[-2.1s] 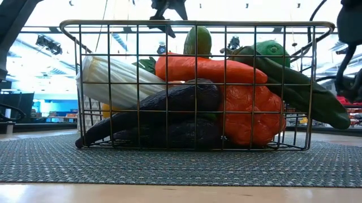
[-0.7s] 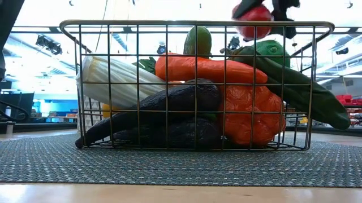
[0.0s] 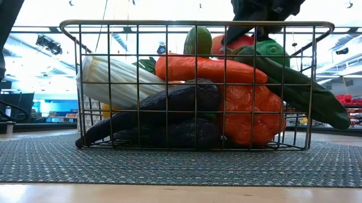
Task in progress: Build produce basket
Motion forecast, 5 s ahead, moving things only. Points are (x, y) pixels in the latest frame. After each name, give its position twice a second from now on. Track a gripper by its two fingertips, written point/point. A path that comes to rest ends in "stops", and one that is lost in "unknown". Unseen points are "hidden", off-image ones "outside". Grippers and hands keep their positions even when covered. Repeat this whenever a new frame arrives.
red pomegranate: (238, 50) (235, 57) (233, 64) (232, 67) (231, 67) stops
robot's right gripper: (224, 44)/(232, 63) (234, 51)/(240, 69) (248, 48)/(249, 65) (244, 49)/(250, 59) (245, 63)/(250, 72) (247, 59)/(253, 73) (273, 54)/(276, 74) (275, 43)/(288, 72) (259, 23)/(278, 57) (257, 32)/(278, 60) (260, 36)/(278, 58)

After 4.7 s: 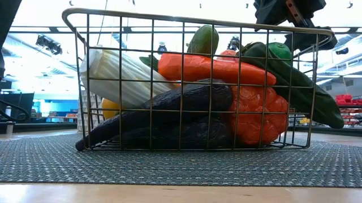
wire basket of vegetables: (197, 83) (197, 83) (197, 83) (197, 83) (193, 83) (193, 83) (178, 83) stops
robot's left gripper: outside outside (180, 8)/outside (178, 8)/outside (166, 16)/outside (161, 21)/(185, 6) (158, 22)/(181, 7) (149, 34)/(167, 27) (136, 79)/(148, 77) (137, 87)/(144, 85) (131, 103)/(135, 102)
robot's right gripper: (257, 32)/(278, 58) (262, 42)/(278, 60) (269, 55)/(282, 68) (267, 63)/(278, 74) (272, 64)/(277, 69) (279, 60)/(284, 65) (269, 51)/(275, 59) (276, 24)/(289, 50) (272, 11)/(286, 37) (274, 6)/(285, 29) (275, 12)/(287, 33)

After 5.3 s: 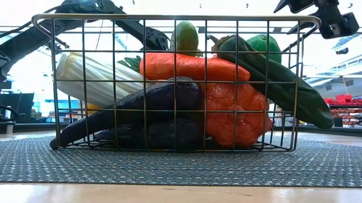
robot's left gripper: (128, 111)/(132, 108) (125, 119)/(131, 116) (127, 122)/(133, 120) (133, 119)/(138, 117) (133, 99)/(139, 97) (137, 91)/(138, 89) (152, 92)/(155, 90) (151, 92)/(153, 90) (145, 92)/(144, 90) (125, 102)/(127, 105) (144, 109)/(140, 110)
robot's right gripper: (276, 14)/(288, 34) (278, 19)/(292, 39) (281, 19)/(295, 39) (285, 26)/(299, 45) (293, 28)/(305, 46) (295, 22)/(305, 41) (294, 21)/(305, 40) (295, 25)/(305, 43) stops

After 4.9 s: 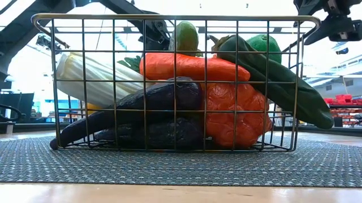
orange-red tomato: hidden hidden hidden hidden hidden hidden (162, 4) hidden hidden hidden (202, 32)
robot's left gripper: (140, 108)/(136, 109) (145, 112)/(143, 110) (134, 126)/(130, 125) (137, 127)/(138, 126) (134, 100)/(138, 98) (144, 54)/(156, 42) (151, 8)/outside outside outside outside (158, 12)/outside
robot's right gripper: (296, 27)/(306, 45) (295, 27)/(306, 45) (296, 26)/(309, 44) (301, 25)/(314, 43) (299, 26)/(311, 44) (301, 26)/(310, 44) (305, 22)/(311, 42) (303, 26)/(308, 44) stops

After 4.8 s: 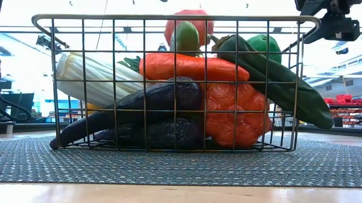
orange-red tomato: (189, 32) (221, 33) stops
string of purple onions: hidden hidden hidden hidden hidden hidden hidden hidden (203, 10) (192, 19) (181, 29)
robot's left gripper: (167, 1)/outside (160, 17)/outside (146, 22)/outside (132, 28)/(149, 9) (120, 27)/(138, 10) (120, 27)/(137, 10) (114, 28)/(131, 12) (116, 24)/(134, 9) outside outside outside
robot's right gripper: (299, 24)/(306, 43) (284, 26)/(291, 43) (244, 61)/(257, 72) (218, 91)/(231, 99) (218, 117)/(231, 122) (221, 123)/(231, 126) (213, 92)/(217, 95) (209, 34)/(211, 39) (215, 24)/(217, 30) (217, 19)/(221, 29) (219, 7)/(224, 23)

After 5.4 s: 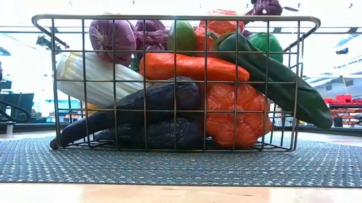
robot's left gripper: outside outside outside (93, 21)/outside (102, 53)/(95, 21) (101, 71)/(96, 49) (102, 65)/(96, 48) (100, 58)/(85, 38) (95, 62)/(73, 40) stops
robot's right gripper: outside outside outside (284, 7)/(284, 7) (282, 34)/(282, 34) (281, 42)/(281, 43) (280, 45)/(280, 46) (294, 62)/(293, 63) (286, 68)/(285, 69) (287, 58)/(286, 59) (289, 70)/(288, 71)

